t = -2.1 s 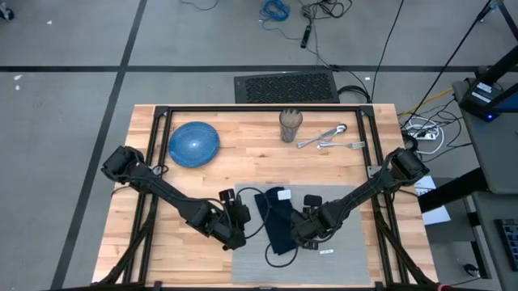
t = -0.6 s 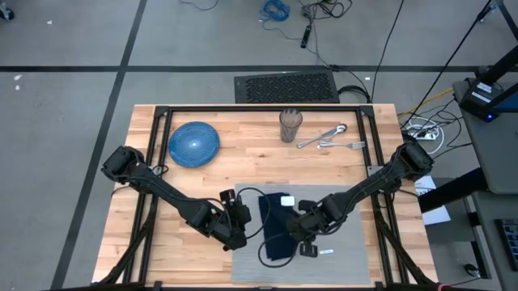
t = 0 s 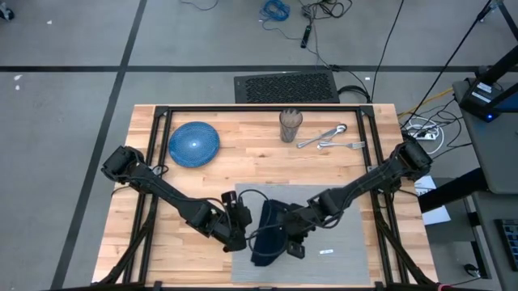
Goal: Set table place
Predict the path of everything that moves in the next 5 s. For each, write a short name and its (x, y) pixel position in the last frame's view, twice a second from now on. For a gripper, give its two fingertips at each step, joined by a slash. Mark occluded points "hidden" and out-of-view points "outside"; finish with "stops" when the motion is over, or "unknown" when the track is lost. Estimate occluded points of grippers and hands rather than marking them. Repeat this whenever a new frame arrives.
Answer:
dark blue folded napkin: (273, 231) (275, 234) (274, 235) (274, 235) (274, 235) (275, 233) (274, 221) (272, 210) stops
gray placemat: (299, 233) (299, 233) (299, 233) (299, 233) (299, 233) (299, 233) (296, 224) (295, 213) (296, 210) stops
robot's left gripper: (248, 214)/(249, 223) (252, 217)/(253, 225) (251, 216)/(252, 225) (256, 244)/(257, 253) (264, 261)/(265, 270) (264, 251)/(265, 260) (263, 236)/(265, 244) (256, 225)/(258, 233) (253, 223)/(256, 231) (258, 233)/(261, 241) (263, 227)/(267, 234)
robot's right gripper: (283, 241)/(283, 241) (287, 246)/(288, 241) (298, 261)/(296, 252) (296, 268)/(294, 259) (292, 262)/(291, 252) (297, 252)/(297, 243) (290, 238)/(290, 230) (292, 231)/(292, 223) (295, 224)/(295, 216) stops

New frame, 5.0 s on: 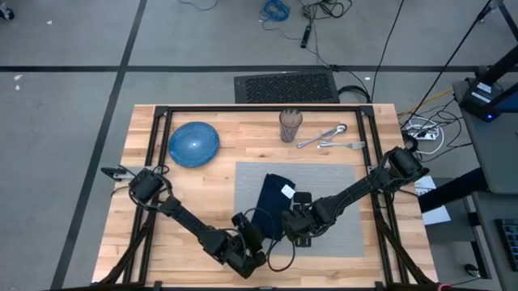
robot's left gripper: (263, 227)/(267, 235) (264, 225)/(268, 232) (266, 227)/(266, 227) (257, 222)/(257, 222) (251, 227)/(251, 227) (248, 224)/(248, 225) (245, 218)/(246, 222) stops
robot's right gripper: (293, 224)/(293, 215) (293, 224)/(293, 216) (293, 224)/(293, 216) (293, 224)/(293, 216) (293, 224)/(293, 216) (293, 222)/(294, 214) (291, 189)/(293, 182) (285, 180)/(287, 174) (274, 189)/(276, 183) (274, 186)/(276, 180) (274, 181)/(276, 172)

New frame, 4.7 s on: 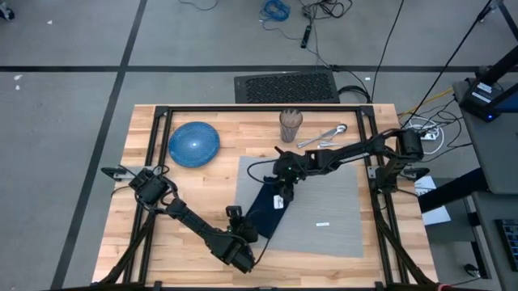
gray placemat: (298, 205) (298, 205) (298, 205) (298, 204) (298, 204) (295, 205) (287, 208) stops
robot's left gripper: (247, 217)/(248, 221) (247, 217)/(248, 221) (248, 217)/(249, 222) (248, 217)/(248, 222) (246, 221)/(247, 225) (244, 222)/(245, 230) (232, 219)/(234, 227) (233, 219)/(235, 227) (231, 219)/(232, 227) (220, 212)/(223, 220) (252, 232)/(254, 241)
robot's right gripper: (274, 186)/(275, 180) (272, 179)/(274, 170) (272, 184)/(274, 175) (269, 175)/(270, 175) (273, 178)/(274, 176) (274, 183)/(275, 174) (275, 172)/(278, 164) (275, 209)/(273, 198) (276, 202)/(275, 192) stops

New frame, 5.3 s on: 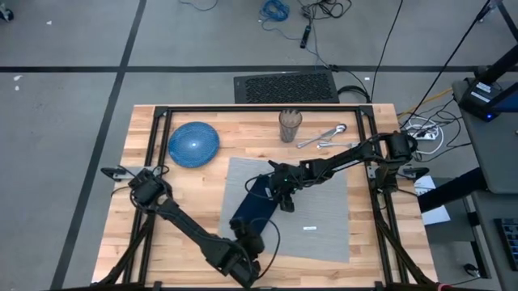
robot's left gripper: (256, 233)/(259, 242) (253, 227)/(256, 235) (250, 225)/(250, 225) (247, 222)/(247, 222) (240, 214)/(240, 214) (242, 211)/(242, 211) (243, 208)/(243, 208) (239, 200)/(239, 200) (240, 198)/(240, 198) stops
robot's right gripper: (274, 202)/(274, 193) (272, 202)/(272, 192) (272, 204)/(272, 194) (275, 204)/(273, 194) (274, 207)/(272, 195) (271, 208)/(269, 196) (270, 210)/(268, 199) (269, 214)/(267, 202) (267, 219)/(265, 207) (266, 215)/(265, 204) (265, 209)/(265, 206)

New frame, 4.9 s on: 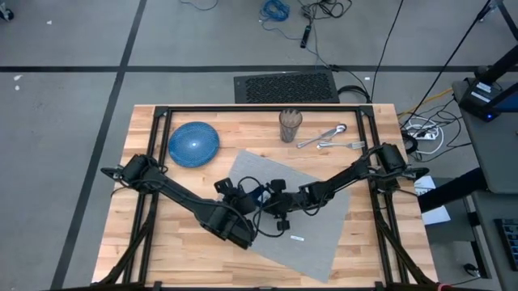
dark blue folded napkin: (253, 200) (254, 201) (246, 206) (231, 202) (216, 203) (203, 205) (212, 207) (218, 213) (221, 217) (222, 219) (224, 221)
robot's left gripper: (243, 196)/(243, 196) (235, 205)/(235, 205) (231, 217)/(231, 217) (218, 216)/(218, 216) (201, 221)/(201, 221) (192, 225)/(192, 225) (190, 223)/(190, 223) (207, 234)/(207, 234) (225, 244)/(226, 248) (221, 231)/(225, 241) (218, 213)/(221, 223)
robot's right gripper: (266, 209)/(265, 204) (269, 208)/(269, 207) (263, 196)/(263, 196) (245, 186)/(245, 186) (227, 191)/(227, 191) (212, 188)/(212, 188) (224, 192)/(224, 191) (242, 198)/(237, 190) (254, 202)/(249, 194) (241, 200)/(235, 191) (252, 186)/(246, 174)

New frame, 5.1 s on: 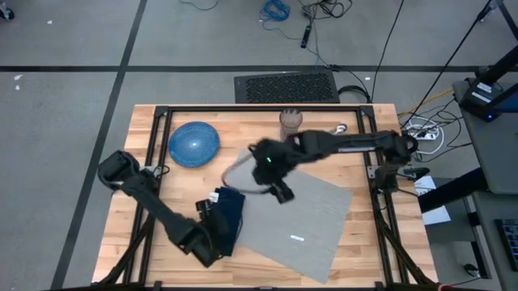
dark blue folded napkin: (224, 221) (225, 218) (227, 214) (220, 212) (214, 210) (207, 209) (201, 209) stops
gray placemat: (282, 211) (283, 211) (284, 210) (286, 213) (288, 216) (290, 219) (290, 219) (296, 230) (299, 232) (302, 230) (295, 221)
robot's left gripper: (221, 216)/(223, 226) (221, 213)/(222, 222) (227, 204)/(228, 213) (224, 196)/(225, 205) (214, 194)/(216, 203) (204, 198)/(208, 206) (197, 197)/(202, 205) (231, 209)/(234, 218) (240, 211)/(240, 220) (235, 217)/(235, 226) (226, 230)/(227, 239)
robot's right gripper: (262, 192)/(256, 180) (281, 218)/(278, 207) (277, 217)/(278, 207) (284, 227)/(284, 216) (289, 232)/(288, 221) (290, 233)/(289, 222) (291, 234)/(289, 223) (297, 243)/(294, 232) (314, 247)/(311, 235) (322, 240)/(320, 229) (312, 220)/(310, 209)

